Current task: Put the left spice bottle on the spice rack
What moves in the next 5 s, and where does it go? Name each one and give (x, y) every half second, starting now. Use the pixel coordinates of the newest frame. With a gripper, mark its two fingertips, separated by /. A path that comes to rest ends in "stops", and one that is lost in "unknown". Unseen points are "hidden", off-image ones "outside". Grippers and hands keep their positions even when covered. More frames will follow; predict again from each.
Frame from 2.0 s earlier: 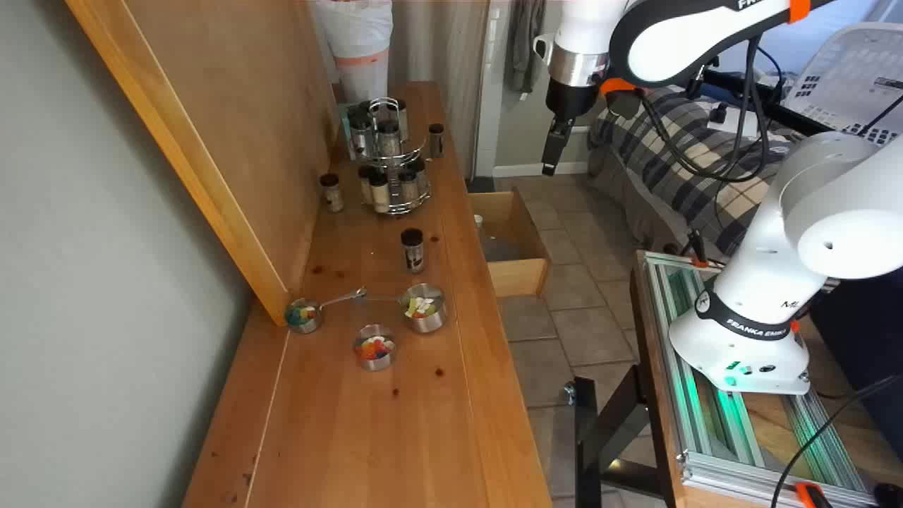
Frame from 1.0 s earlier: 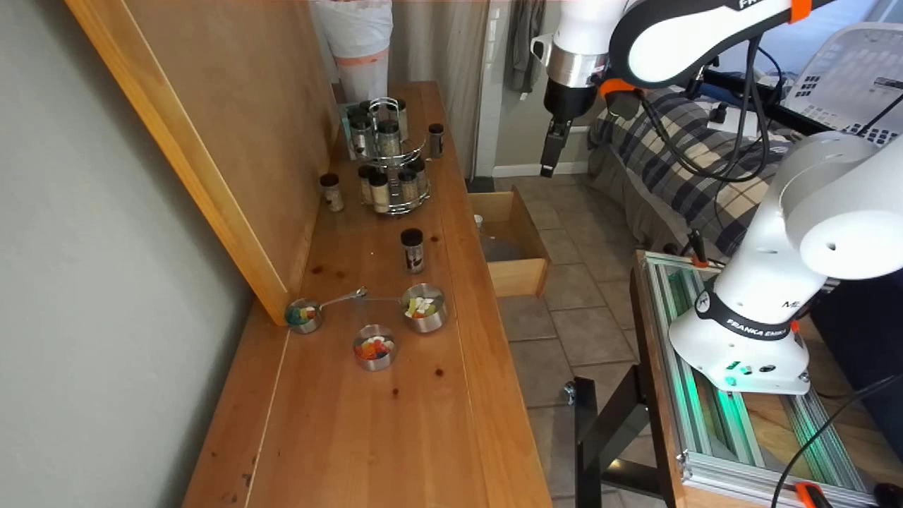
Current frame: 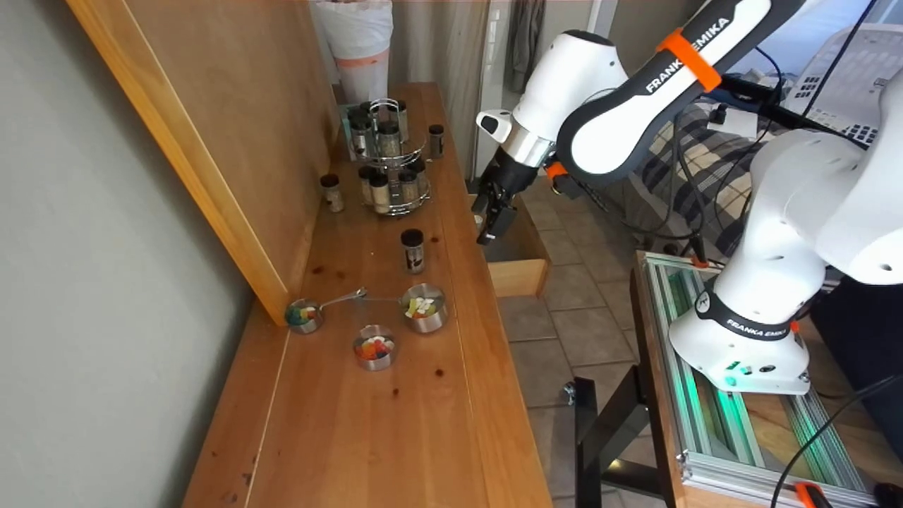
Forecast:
gripper: (474, 212)/(480, 242) (467, 218)/(471, 248) (467, 218)/(471, 248) (463, 220)/(462, 249) (454, 218)/(448, 245) (450, 221)/(443, 248) (440, 219)/(432, 246) (436, 222)/(427, 249) (432, 228)/(422, 255) (430, 241)/(420, 267) (429, 245)/(420, 272)

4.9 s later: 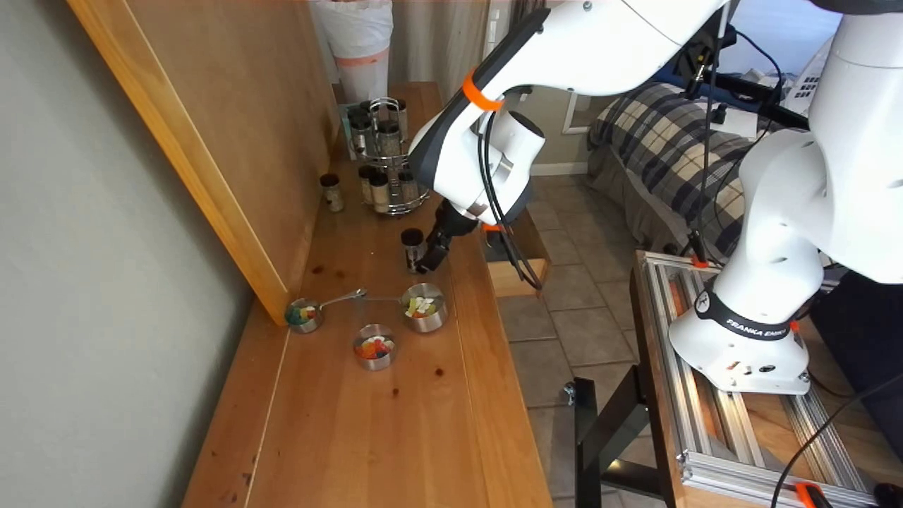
spice bottle with black cap: (413, 250) (413, 250) (413, 249) (413, 248) (413, 231) (432, 210) (444, 203) (443, 196) (444, 190) (442, 171) (441, 148)
gripper: (429, 245)/(420, 271) (422, 245)/(414, 272) (417, 243)/(409, 269) (415, 250)/(411, 265) (416, 230)/(410, 245) (437, 214)/(430, 228) (445, 200)/(440, 211) (445, 197)/(439, 209) (445, 192)/(440, 204) (447, 173)/(443, 186) (429, 141)/(425, 152)

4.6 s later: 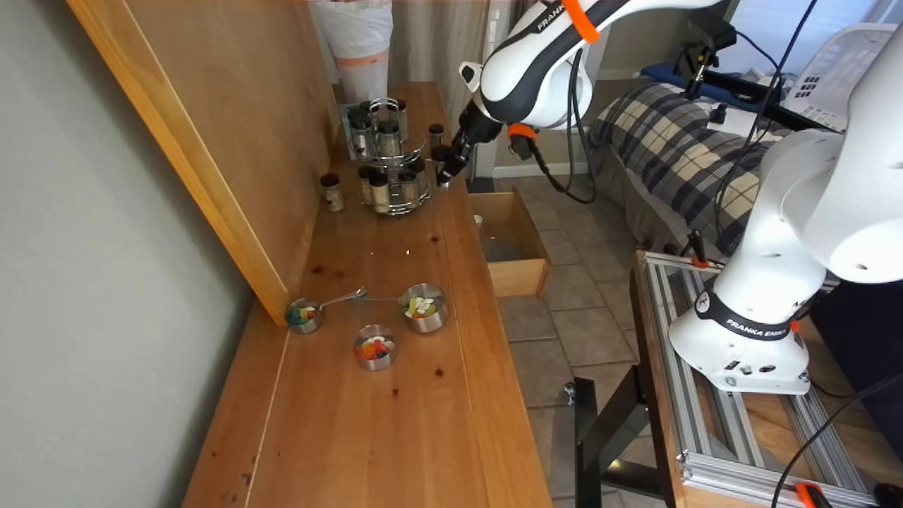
spice bottle with black cap: (442, 167) (441, 143) (440, 119) (439, 100) (439, 100) (431, 106) (418, 115) (407, 116) stops
gripper: (444, 168)/(440, 180) (427, 134)/(422, 146) (432, 120)/(427, 130) (443, 102)/(438, 112) (443, 102)/(438, 112) (434, 108)/(429, 117) (419, 118)/(413, 128) stops

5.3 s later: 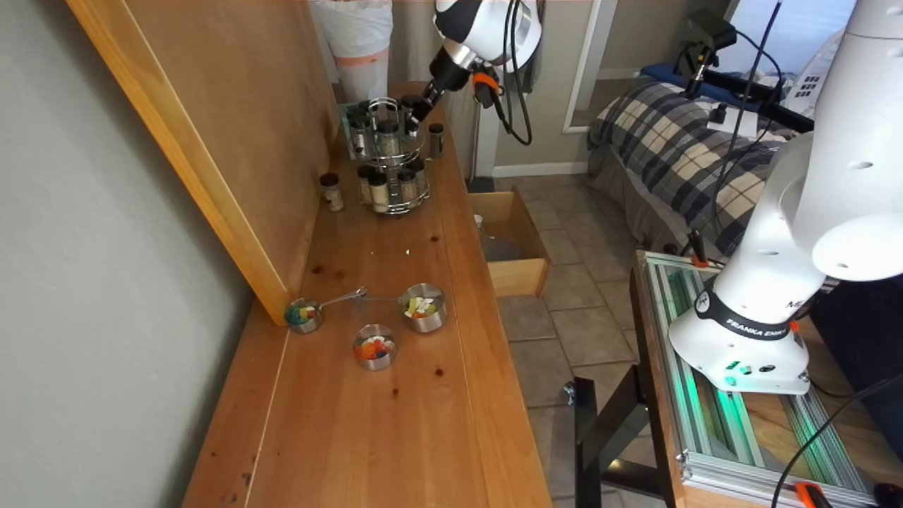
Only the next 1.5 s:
gripper: (414, 120)/(409, 129) (419, 135)/(415, 143) (423, 135)/(417, 146) (438, 133)/(433, 152)

